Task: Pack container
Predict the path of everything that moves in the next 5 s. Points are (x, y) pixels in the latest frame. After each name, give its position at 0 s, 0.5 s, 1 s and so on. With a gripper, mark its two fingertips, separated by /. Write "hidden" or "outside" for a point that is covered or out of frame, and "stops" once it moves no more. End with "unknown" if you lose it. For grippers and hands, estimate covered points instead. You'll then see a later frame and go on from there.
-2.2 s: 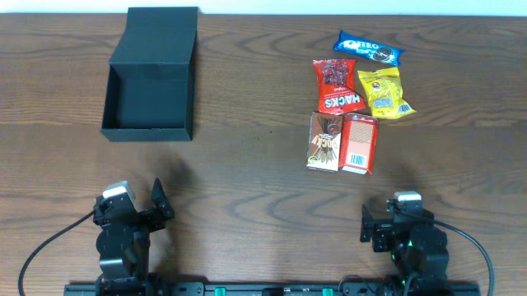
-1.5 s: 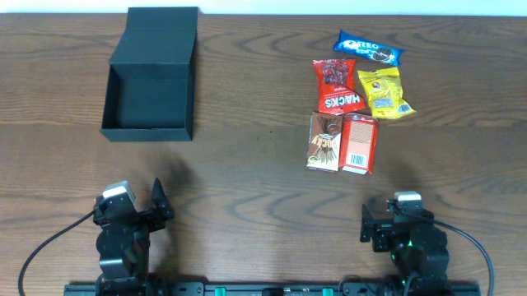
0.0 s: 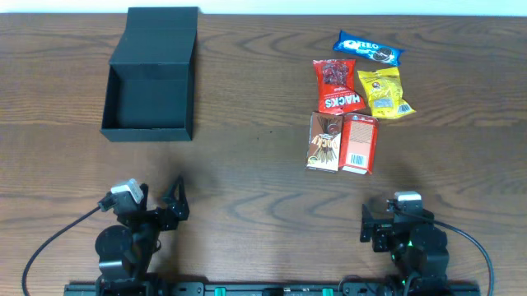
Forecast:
dark green box with hinged lid: (152, 76) (152, 76) (152, 76) (153, 76) (160, 73) (196, 73) (244, 84) (250, 94) stops
robot's left gripper: (148, 183)/(180, 177) (153, 161)/(185, 156) (156, 94)/(194, 95) (177, 105)/(202, 108) (193, 107)/(194, 107) (226, 104)/(227, 104) (277, 120)/(278, 120) (290, 125)/(292, 124) (237, 118)/(276, 118) (176, 110)/(214, 109) (208, 122)/(225, 123)
robot's right gripper: (365, 206)/(407, 203) (365, 206)/(407, 203) (365, 206)/(407, 203) (365, 206)/(407, 203) (365, 206)/(407, 203) (365, 206)/(407, 203) (365, 206)/(407, 203) (377, 204)/(421, 205) stops

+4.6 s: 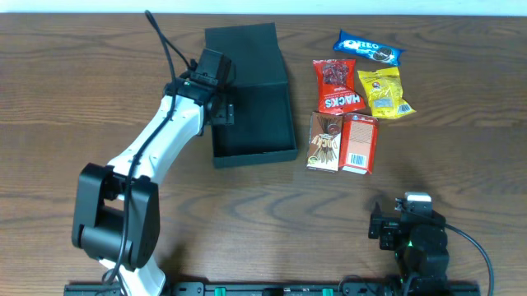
robot's left gripper: (184, 111)/(221, 112) (210, 124)/(225, 125) (216, 119)/(221, 120) (211, 113)/(225, 117) (195, 67)/(235, 69) (126, 40)/(169, 32) (142, 44)/(184, 38) (148, 41)/(190, 38) (149, 41)/(190, 38) (154, 51)/(193, 48) (154, 52)/(193, 49)
robot's right gripper: (378, 204)/(422, 205) (378, 204)/(422, 205) (378, 204)/(423, 205) (378, 204)/(422, 205) (378, 204)/(423, 205) (378, 204)/(422, 205) (366, 172)/(392, 180) (384, 113)/(412, 131) outside/(406, 26) (373, 21)/(372, 57) (369, 17)/(369, 53)

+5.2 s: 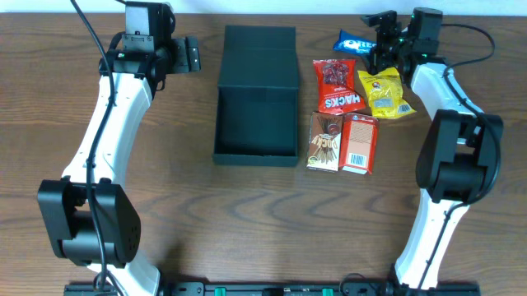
blue Oreo pack: (368, 49) (368, 49) (368, 49) (368, 49) (368, 49) (369, 49) (365, 41) (326, 32) (259, 92) (236, 123) (245, 131)
robot's left gripper: (154, 54)/(193, 51) (154, 57)/(193, 55) (154, 58)/(193, 55) (154, 59)/(193, 56) (154, 59)/(193, 56) (154, 60)/(193, 57) (154, 60)/(193, 57) (144, 65)/(184, 61) (92, 76)/(134, 64) (85, 81)/(126, 67) (88, 84)/(128, 70)
robot's right gripper: (362, 17)/(362, 53) (374, 16)/(368, 49) (387, 11)/(379, 45) (376, 37)/(370, 66) (380, 42)/(373, 66) (379, 49)/(375, 63) (388, 23)/(386, 38) (329, 15)/(336, 29) (256, 81)/(269, 91) (239, 105)/(251, 116) (253, 113)/(261, 125)

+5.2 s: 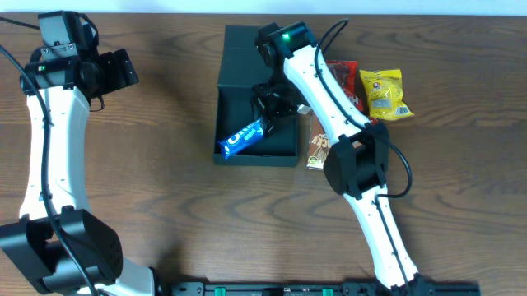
dark green box with hinged lid: (258, 97) (258, 97) (258, 97) (257, 95) (257, 92) (257, 91) (245, 102) (238, 109) (244, 108) (253, 110) (252, 115)
blue Oreo pack: (249, 135) (253, 130) (259, 126) (259, 124) (260, 124) (261, 134) (251, 145) (245, 152) (249, 151) (254, 154) (252, 160)
robot's left gripper: (88, 84)/(129, 70) (89, 85)/(129, 71) (91, 85)/(131, 71) (95, 83)/(133, 68) (96, 83)/(134, 68) (96, 83)/(134, 67) (96, 83)/(134, 67) (139, 83)/(140, 83) (198, 109)/(199, 109) (212, 103)/(212, 103) (211, 102)/(212, 102)
robot's right gripper: (259, 124)/(266, 136) (260, 114)/(265, 126) (255, 111)/(263, 124) (276, 105)/(276, 105) (274, 86)/(274, 86) (282, 117)/(282, 117) (268, 131)/(268, 131) (266, 133)/(266, 133) (264, 132)/(264, 132) (267, 139)/(267, 139) (265, 147)/(265, 147)

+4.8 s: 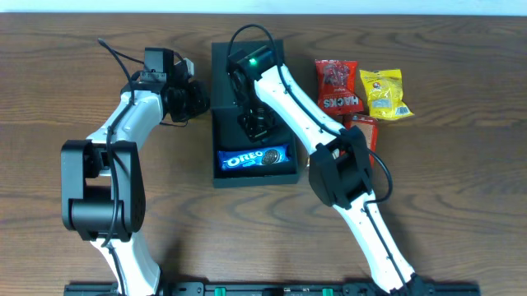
blue Oreo pack: (253, 159) (252, 161) (252, 161) (252, 161) (252, 161) (252, 161) (253, 163) (253, 166) (253, 168) stops
robot's left gripper: (211, 103)/(212, 103) (211, 102)/(212, 102) (211, 102)/(212, 101) (182, 105)/(183, 105) (179, 143)/(180, 142) (194, 158)/(194, 158) (199, 155)/(199, 155) (199, 151)/(199, 150) (199, 150)/(199, 150) (199, 150)/(199, 149) (199, 145)/(199, 145)
robot's right gripper: (264, 144)/(264, 144) (262, 138)/(262, 138) (292, 90)/(292, 90) (309, 128)/(309, 128) (278, 137)/(278, 137) (259, 150)/(259, 150) (266, 158)/(266, 158) (253, 150)/(253, 150) (237, 159)/(237, 159) (233, 163)/(233, 163) (258, 148)/(258, 148)

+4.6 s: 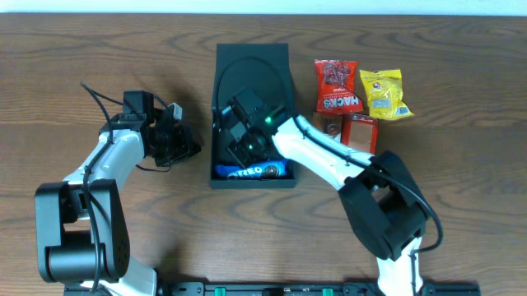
red Hacks candy bag: (338, 87) (338, 87) (338, 87) (338, 87) (338, 87) (340, 87) (340, 75) (305, 97) (262, 130) (236, 149) (236, 150)
robot's left gripper: (199, 149)/(199, 149) (198, 145)/(199, 145) (198, 145)/(199, 144) (198, 141)/(199, 141) (198, 140)/(199, 140) (198, 140)/(198, 140) (197, 138)/(197, 138) (181, 137)/(182, 136) (168, 134)/(168, 134) stops
robot's right gripper: (237, 156)/(237, 156) (260, 151)/(260, 151) (262, 165)/(262, 165) (254, 116)/(254, 116) (318, 63)/(341, 57) (327, 81)/(339, 78) (333, 71)/(333, 71) (272, 92)/(273, 92) (240, 135)/(240, 135) (231, 140)/(231, 139) (214, 113)/(235, 103)

